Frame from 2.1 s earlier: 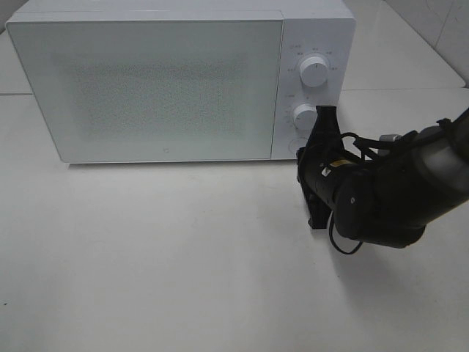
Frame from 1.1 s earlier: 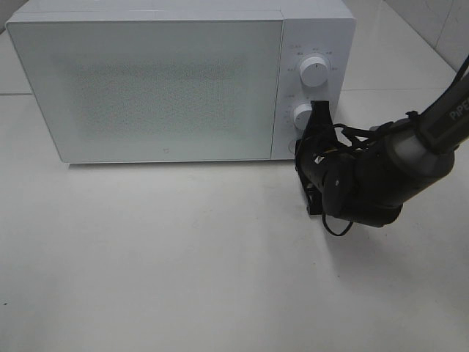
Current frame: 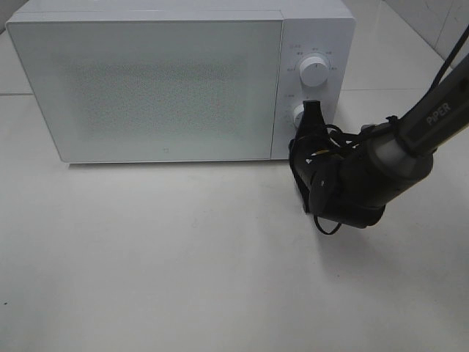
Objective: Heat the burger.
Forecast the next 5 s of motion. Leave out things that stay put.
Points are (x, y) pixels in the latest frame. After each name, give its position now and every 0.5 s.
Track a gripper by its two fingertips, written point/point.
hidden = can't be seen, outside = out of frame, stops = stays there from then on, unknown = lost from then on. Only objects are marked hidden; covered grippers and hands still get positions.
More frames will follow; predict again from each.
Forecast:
white microwave door: (155, 90) (137, 124) (96, 159) (79, 170) stops
right gripper: (298, 144)/(298, 149) (296, 143)/(296, 148) (296, 142)/(296, 147) (298, 143)/(298, 149) (290, 150)/(293, 154) (301, 158)/(313, 164) (318, 167)/(340, 176) (330, 174)/(362, 184) (324, 172)/(364, 179) (318, 171)/(365, 175) (280, 150)/(320, 155)

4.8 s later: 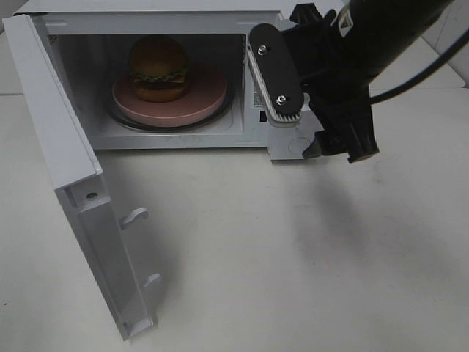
pink plate: (169, 95) (169, 95) (169, 95) (169, 95) (169, 95) (170, 94) (174, 94) (173, 102) (173, 109) (173, 117) (186, 122)
burger with lettuce and cheese: (158, 69) (158, 69) (158, 69) (158, 69) (158, 69) (160, 68) (165, 67) (162, 75) (161, 81) (160, 86) (171, 91)
right gripper: (305, 155)/(351, 160) (243, 143)/(273, 147) (209, 139)/(232, 144) (195, 127)/(205, 143) (185, 117)/(185, 142) (190, 116)/(190, 134) (195, 117)/(195, 127) (200, 125)/(200, 134) (207, 130)/(207, 139) (215, 135)/(215, 143) (234, 142)/(234, 151)

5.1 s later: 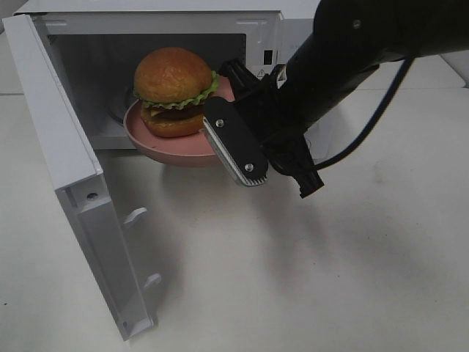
pink plate: (191, 122) (226, 133) (264, 145) (315, 168) (375, 168) (423, 151) (468, 142) (468, 136) hidden hidden hidden
burger with lettuce and cheese: (174, 92) (210, 99) (244, 101) (284, 118) (346, 116) (404, 100) (468, 93) hidden hidden hidden hidden
right gripper: (239, 144)/(239, 153) (264, 165)/(267, 176) (307, 192)/(314, 206) (355, 223)/(364, 240) (402, 221)/(409, 240) (441, 204)/(442, 221) (468, 189)/(468, 204) outside (468, 213)/(468, 227) (468, 222)/(468, 235) (468, 231)/(468, 243)

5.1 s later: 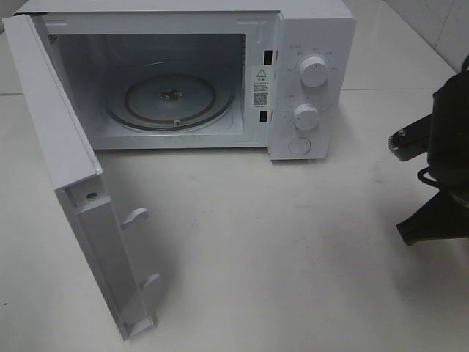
right gripper: (468, 233)/(468, 245) (468, 239)/(466, 251) (457, 242)/(453, 253) (445, 245)/(440, 256) (440, 243)/(429, 256) (442, 228)/(407, 243) (448, 218)/(416, 226) (451, 230)/(425, 235) (468, 246)/(436, 242) outside outside

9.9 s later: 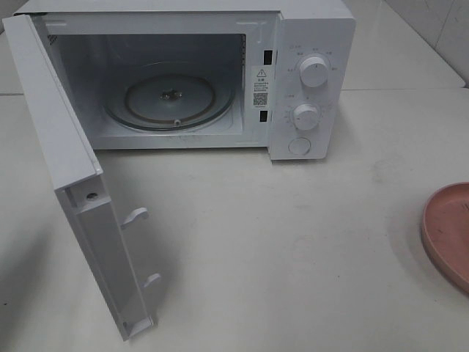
white microwave door: (77, 172) (83, 168) (100, 152) (122, 129) (145, 105) (155, 93) stops
left gripper: outside (56, 158)/(59, 166) (80, 144)/(83, 151) (120, 122)/(125, 128) (160, 100)/(166, 104) (186, 89)/(192, 92) (213, 91)/(219, 94) (228, 132)/(234, 137) (243, 173)/(248, 180) (255, 205)/(259, 215) outside

